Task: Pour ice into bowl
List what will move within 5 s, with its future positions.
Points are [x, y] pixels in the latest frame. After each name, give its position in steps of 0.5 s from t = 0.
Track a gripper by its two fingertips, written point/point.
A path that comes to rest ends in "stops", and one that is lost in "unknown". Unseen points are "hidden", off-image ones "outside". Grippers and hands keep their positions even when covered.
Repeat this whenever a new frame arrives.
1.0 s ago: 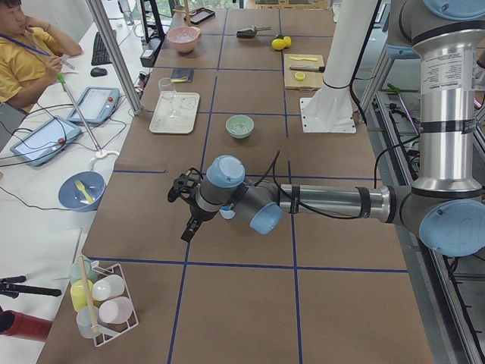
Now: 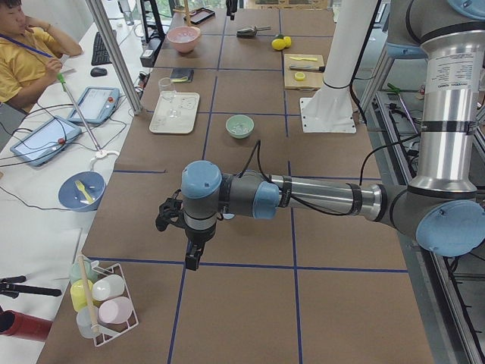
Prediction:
light green bowl: [239, 126] [239, 126] [239, 126] [239, 126] [239, 126] [239, 126] [239, 125] [237, 122] [236, 120] [235, 93] [233, 62]
robot's left gripper: [195, 267]/[205, 240] [198, 256]/[208, 229] [197, 253]/[207, 227] stops
robot's right gripper: [233, 19]/[229, 16] [237, 48]/[234, 42] [240, 78]/[240, 69] [236, 106]/[236, 95] [239, 115]/[239, 104] [240, 119]/[240, 110] [240, 121]/[240, 114] [240, 118]/[240, 118] [236, 114]/[236, 113] [225, 84]/[225, 84] [225, 49]/[225, 49]

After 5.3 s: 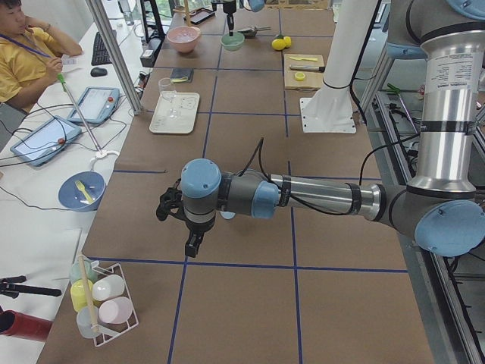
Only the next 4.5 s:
light green bowl: [233, 41] [235, 45] [238, 49] [239, 52] stops
robot's left gripper: [194, 252]/[205, 225] [195, 250]/[206, 223] [194, 249]/[205, 223] [194, 249]/[205, 222] [193, 248]/[205, 222] [194, 250]/[205, 223] [197, 253]/[207, 226] [197, 253]/[208, 227] [201, 257]/[211, 230] [206, 260]/[215, 233]
robot's right gripper: [232, 36]/[232, 36] [238, 35]/[238, 34] [238, 43]/[238, 43] [240, 48]/[240, 48] [239, 49]/[239, 47] [236, 43]/[235, 38] [233, 18]/[231, 12] [241, 4]/outside [245, 5]/outside [246, 7]/[245, 1]

